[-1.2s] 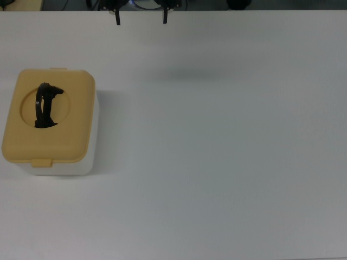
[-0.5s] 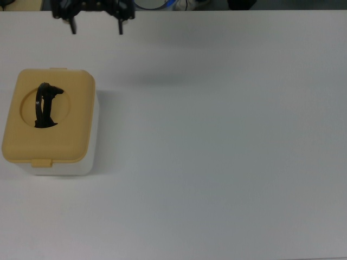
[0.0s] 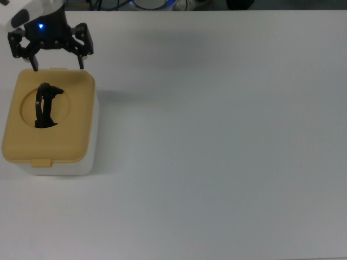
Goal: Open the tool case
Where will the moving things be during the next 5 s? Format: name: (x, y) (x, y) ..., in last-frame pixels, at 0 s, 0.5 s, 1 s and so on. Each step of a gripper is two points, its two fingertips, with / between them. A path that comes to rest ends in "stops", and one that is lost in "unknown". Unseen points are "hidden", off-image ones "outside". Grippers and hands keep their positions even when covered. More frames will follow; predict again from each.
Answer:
yellow case lid with black handle: (49, 116) (49, 116) (49, 116) (48, 116) (47, 116) (78, 109) (140, 102) (191, 113) (199, 137) (196, 143) (194, 145)
gripper: (38, 68)/(80, 67) (21, 74)/(62, 75) (20, 96)/(56, 99) (32, 100)/(47, 101) (40, 101)/(44, 102) (55, 92)/(60, 92) (136, 84)/(141, 84) (193, 96)/(198, 96) (197, 124)/(201, 123) (196, 130)/(200, 130) (193, 134)/(198, 134)

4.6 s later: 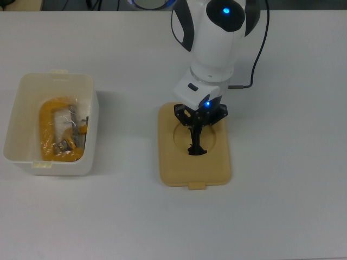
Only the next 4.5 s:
gripper: (195, 132)/(198, 132) (191, 134)/(200, 134) (171, 116)/(200, 118) (128, 71)/(163, 73) (103, 25)/(146, 29) (104, 17)/(147, 21) (102, 18)/(144, 22) (106, 18)/(149, 21) stops

